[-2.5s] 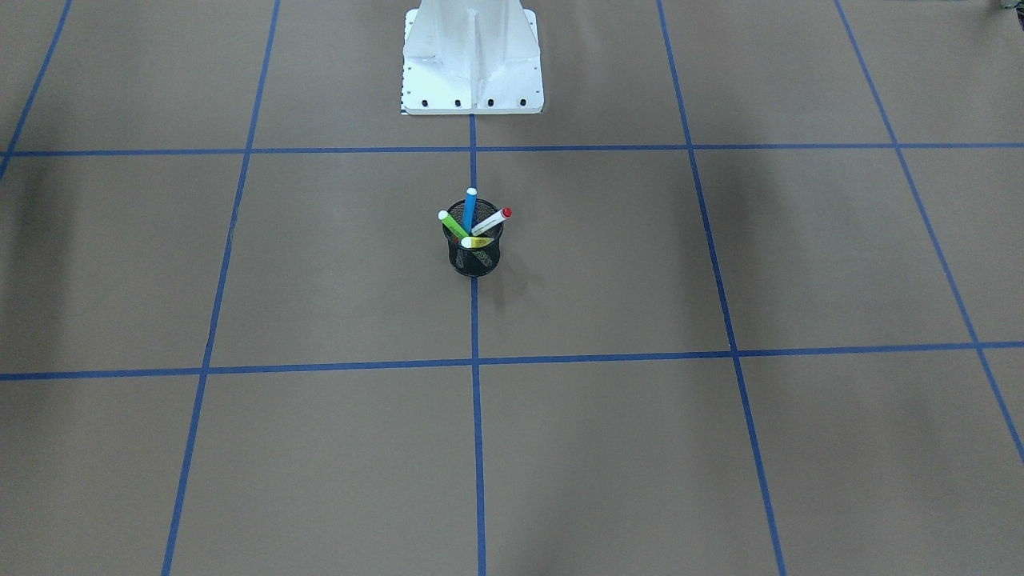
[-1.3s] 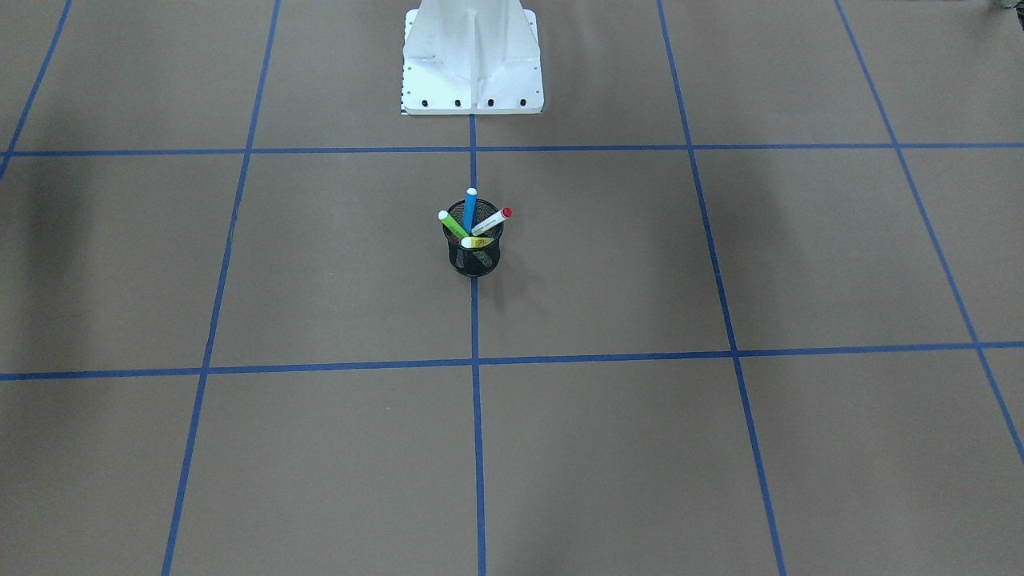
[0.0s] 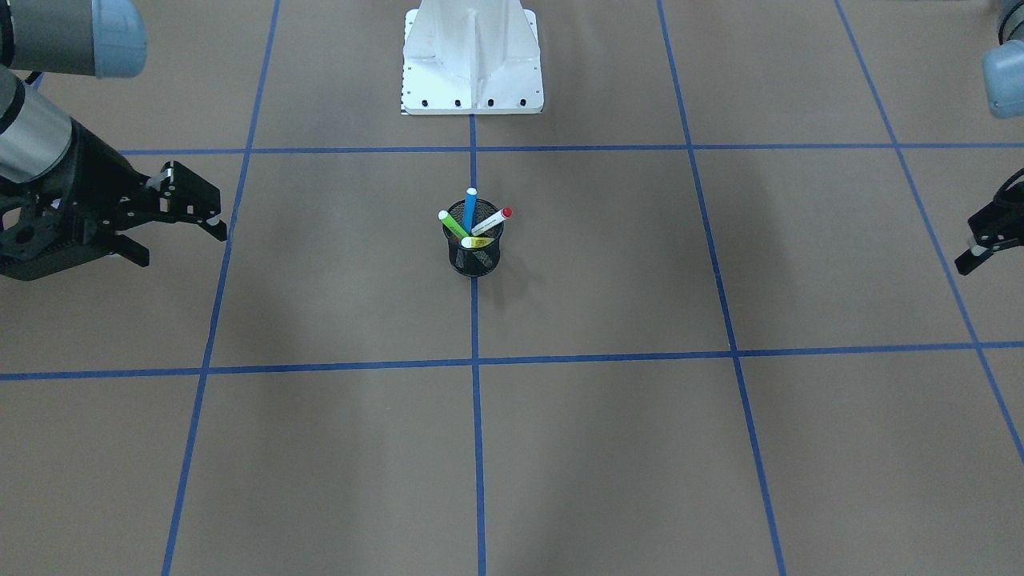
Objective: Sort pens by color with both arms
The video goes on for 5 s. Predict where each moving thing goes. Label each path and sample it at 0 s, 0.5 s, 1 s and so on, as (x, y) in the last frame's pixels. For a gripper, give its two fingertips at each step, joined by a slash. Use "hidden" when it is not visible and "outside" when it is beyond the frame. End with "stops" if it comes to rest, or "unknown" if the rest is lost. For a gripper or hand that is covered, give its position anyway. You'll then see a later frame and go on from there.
blue pen: (469, 227) (469, 227) (469, 227) (469, 227) (469, 227) (469, 227) (469, 227) (467, 225) (462, 218) (457, 210) (453, 178)
robot's left gripper: outside/(965, 270) (932, 303)/(865, 279) (894, 305)/(830, 281) stops
robot's right gripper: (222, 238)/(150, 262) (346, 227)/(281, 234) (429, 204)/(369, 200) (477, 188)/(421, 178) (479, 190)/(441, 185) (478, 196)/(446, 194) (481, 200)/(454, 198) (481, 200)/(459, 198) (477, 193)/(466, 192) (469, 180)/(458, 179) (463, 139)/(451, 139)

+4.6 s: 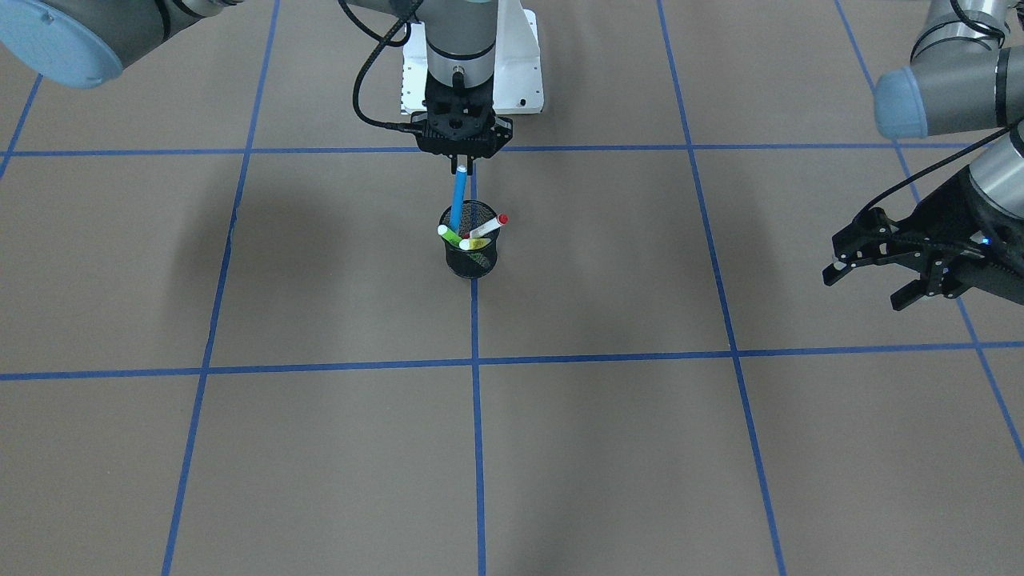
blue pen: (456, 208) (452, 168) (437, 186) (409, 265) (377, 362) (346, 459) (335, 469) (336, 469) (340, 467) stops
robot's left gripper: (890, 304)/(827, 281) (889, 305)/(826, 281) (889, 305)/(826, 281) (889, 305)/(825, 281) (889, 305)/(825, 281) (887, 305)/(824, 281) (885, 305)/(821, 280) (881, 304)/(818, 279) (809, 297)/(748, 279) (680, 275)/(621, 260) (586, 264)/(528, 251)
robot's right gripper: (467, 172)/(455, 172) (463, 130)/(450, 129) (451, 139)/(438, 138) (440, 240)/(427, 239) (406, 362)/(393, 362) (360, 419)/(347, 419) (346, 425)/(333, 426) (366, 419)/(319, 422) (368, 407)/(303, 412) (324, 389)/(257, 391) (257, 357)/(184, 360)

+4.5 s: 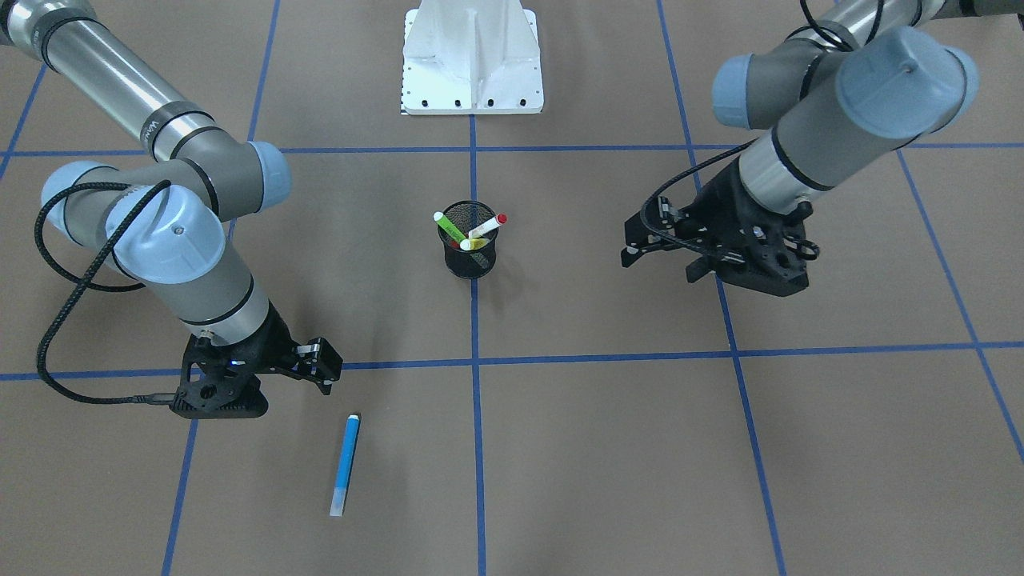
robot's left gripper: (683, 276)/(624, 261) (588, 263)/(530, 251) (547, 255)/(490, 245) (519, 242)/(485, 236) (510, 232)/(481, 227) (508, 227)/(480, 221) (504, 223)/(487, 219) (506, 216)/(493, 213) (505, 214)/(491, 211) stops
robot's right gripper: (325, 389)/(259, 391) (258, 357)/(186, 361) (238, 337)/(167, 341) stops

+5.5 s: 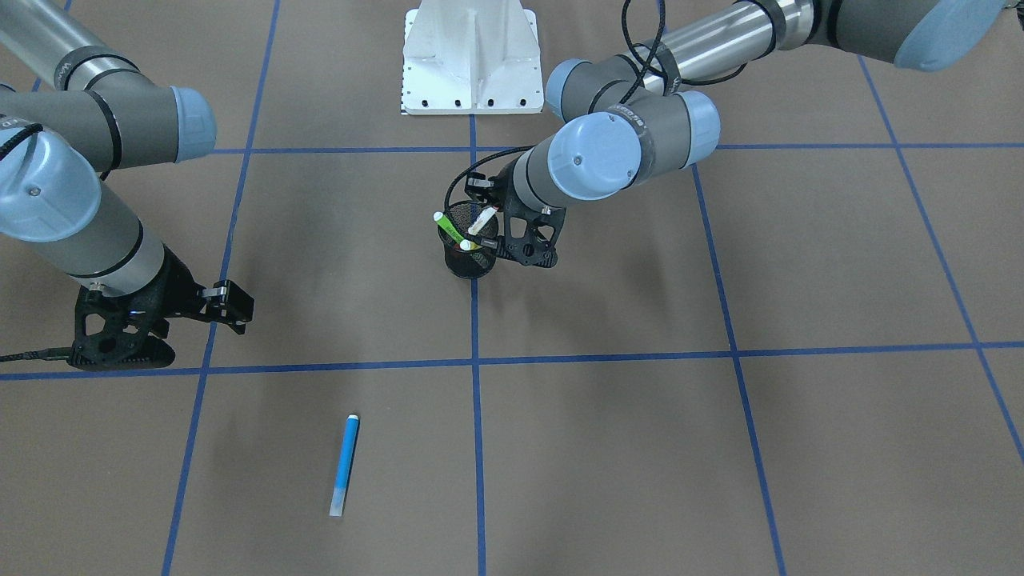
white pen with red cap: (474, 229) (475, 216) (471, 199) (485, 207) (503, 222) (481, 295) (447, 382) (419, 449) (408, 459) (396, 468) (389, 471)
robot's left gripper: (497, 205)/(486, 202) (492, 195)/(481, 192) (494, 173)/(482, 169) (504, 151)/(492, 146) (526, 176)/(513, 171) (525, 265)/(512, 262) (491, 355)/(478, 353) (424, 404)/(411, 403) (401, 418)/(388, 418) (409, 433)/(396, 433) (398, 425)/(383, 425)
robot's right gripper: (241, 329)/(170, 334) (241, 329)/(170, 334) (241, 329)/(170, 334) (242, 329)/(171, 334) (242, 329)/(171, 334) (241, 329)/(170, 333) (228, 332)/(156, 337) (220, 334)/(148, 339) stops

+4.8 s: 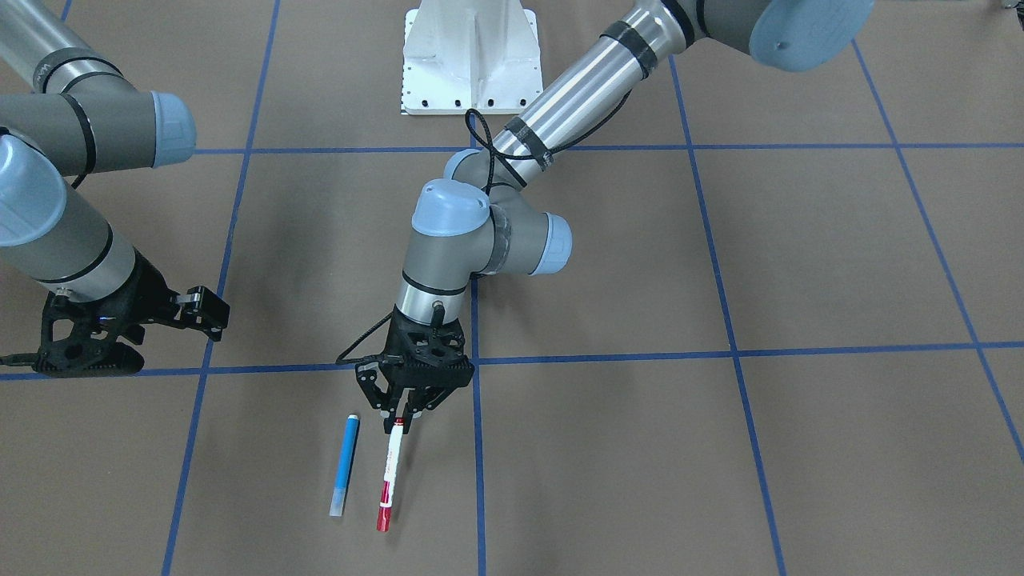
robot's left gripper: (402, 429)/(389, 429) (405, 423)/(375, 422) (417, 414)/(354, 409) (420, 396)/(348, 390) (540, 335)/(466, 324) (699, 272)/(625, 251) (768, 271)/(696, 244) stops
robot's right gripper: (217, 336)/(145, 340) (218, 336)/(146, 340) (222, 336)/(149, 340) (231, 328)/(159, 334) (263, 301)/(192, 305) (363, 255)/(299, 253) (434, 222)/(375, 218) (466, 209)/(414, 208) (462, 218)/(430, 219) stops

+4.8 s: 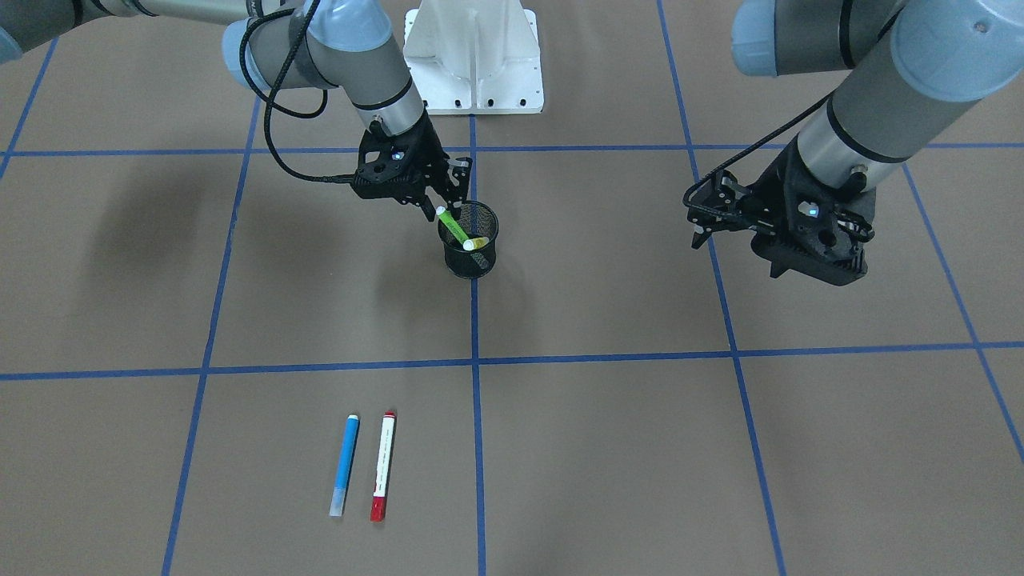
green pen: (462, 238) (463, 235) (464, 232) (461, 237) (448, 276) (435, 316) (437, 381) (443, 412) (448, 443) (453, 474) (453, 474)
robot's left gripper: (769, 271)/(698, 244) (769, 272)/(698, 245) (769, 272)/(698, 245) (768, 272)/(698, 245) (768, 272)/(697, 245) (767, 272)/(696, 244) (764, 270)/(694, 242) (764, 271)/(694, 243) (764, 273)/(694, 245) (762, 275)/(693, 247) (749, 269)/(679, 245)
robot's right gripper: (456, 219)/(433, 220) (454, 216)/(439, 217) (454, 213)/(443, 214) (452, 193)/(440, 194) (440, 171)/(427, 173) (422, 239)/(409, 240) (441, 351)/(427, 351) (440, 423)/(427, 421) (442, 448)/(427, 446) (469, 445)/(418, 438) (464, 439)/(398, 432)

